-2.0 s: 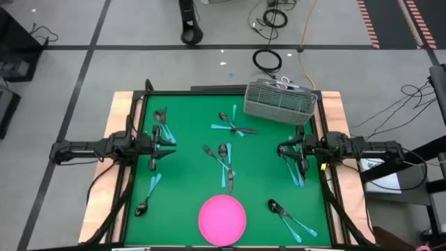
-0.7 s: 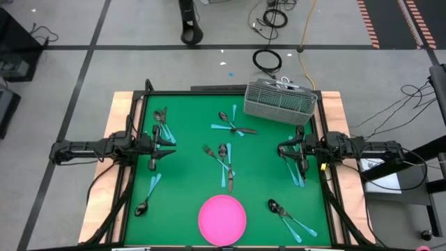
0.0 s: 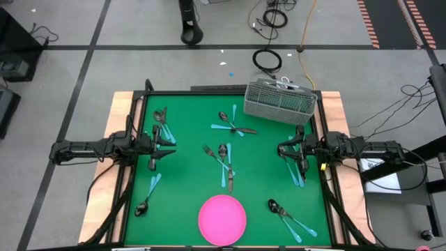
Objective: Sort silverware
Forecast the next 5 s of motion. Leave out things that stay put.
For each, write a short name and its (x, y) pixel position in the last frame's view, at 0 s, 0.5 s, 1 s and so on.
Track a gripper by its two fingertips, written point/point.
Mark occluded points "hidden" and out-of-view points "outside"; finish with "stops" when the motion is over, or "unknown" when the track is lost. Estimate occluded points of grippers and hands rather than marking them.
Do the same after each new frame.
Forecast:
robot's left gripper: (177, 146)/(176, 151) (177, 146)/(176, 151) (177, 146)/(176, 151) (177, 146)/(176, 151) (177, 146)/(176, 150) (177, 145)/(177, 149) (183, 143)/(183, 147) (202, 144)/(202, 148) (219, 154)/(220, 159) (213, 148)/(214, 153) (206, 151)/(207, 156)
robot's right gripper: (281, 153)/(280, 145) (281, 153)/(280, 145) (281, 153)/(280, 145) (281, 153)/(280, 145) (281, 153)/(280, 145) (284, 142)/(283, 135) (277, 138)/(277, 132) (259, 148)/(259, 141) (251, 160)/(251, 153) (250, 158)/(248, 150) (252, 152)/(252, 144)

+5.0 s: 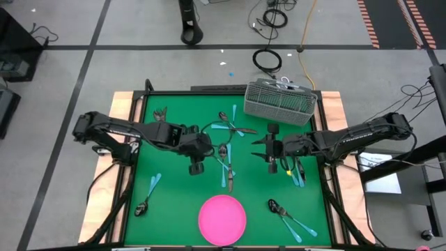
blue-handled fork: (219, 160) (219, 160) (219, 159) (220, 159) (220, 158) (215, 147) (209, 136) (203, 125) (222, 100) (236, 83) (243, 82)
robot's left gripper: (206, 151)/(207, 156) (211, 156)/(208, 161) (216, 153)/(214, 157) (217, 157)/(215, 160) (215, 158)/(215, 159) (203, 149)/(203, 149) (194, 140)/(194, 140) (199, 116)/(199, 116) (220, 91)/(220, 91) (235, 78)/(235, 78) (245, 72)/(244, 72)
robot's right gripper: (252, 152)/(252, 144) (250, 152)/(250, 143) (251, 146)/(251, 138) (251, 145)/(252, 137) (251, 145)/(252, 137) (251, 145)/(252, 137) (251, 145)/(252, 137) (255, 139)/(256, 131) (261, 140)/(263, 132) (268, 140)/(270, 132) (267, 139)/(270, 132)

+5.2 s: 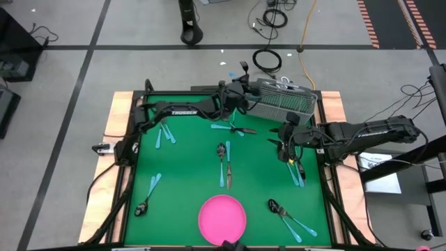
blue-handled fork: (246, 82) (249, 86) (253, 92) (255, 94) stops
robot's left gripper: (248, 74)/(248, 74) (251, 78)/(251, 78) (254, 81)/(251, 80) (249, 76)/(246, 77) (230, 84)/(230, 86) (186, 105)/(187, 107) (166, 114)/(168, 116) (163, 123)/(165, 124) (164, 119)/(166, 119) (165, 123)/(168, 123) (166, 122)/(173, 122)

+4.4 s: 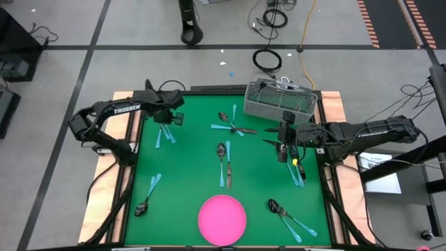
blue-handled fork: (167, 128) (167, 128) (167, 128) (167, 128) (167, 128) (168, 127) (170, 124) (186, 115) (208, 98) (224, 94) (242, 86)
robot's left gripper: (165, 121)/(166, 122) (164, 123)/(172, 124) (166, 126)/(173, 126) (164, 126)/(171, 126) (165, 128)/(172, 127) (167, 126)/(170, 126) (170, 124)/(170, 123) (189, 113)/(189, 113) (212, 101)/(212, 101) (228, 91)/(228, 91) (247, 80)/(247, 80)

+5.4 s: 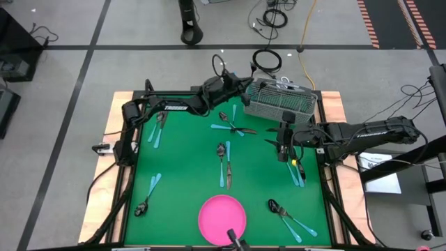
blue-handled fork: (250, 82) (250, 84) (251, 92) stops
robot's left gripper: (253, 78)/(253, 79) (251, 81)/(251, 81) (251, 81)/(253, 83) (252, 78)/(253, 80) (244, 86)/(245, 89) (222, 120)/(222, 123) (190, 154)/(191, 156) (166, 179)/(168, 181) (147, 186)/(149, 188) (152, 199)/(153, 201) (149, 200)/(151, 203)
robot's right gripper: (265, 139)/(266, 132) (264, 139)/(265, 131) (264, 139)/(265, 131) (264, 139)/(265, 131) (260, 138)/(261, 129) (251, 149)/(251, 140) (241, 158)/(239, 149) stops

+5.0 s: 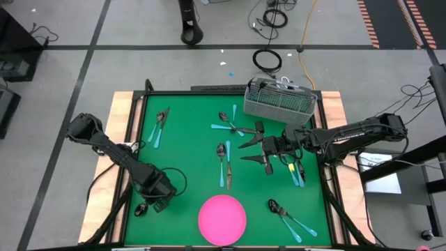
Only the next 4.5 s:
robot's left gripper: (149, 200)/(151, 203) (148, 200)/(150, 203) (145, 200)/(147, 203) (140, 197)/(142, 200) (145, 199)/(147, 202) stops

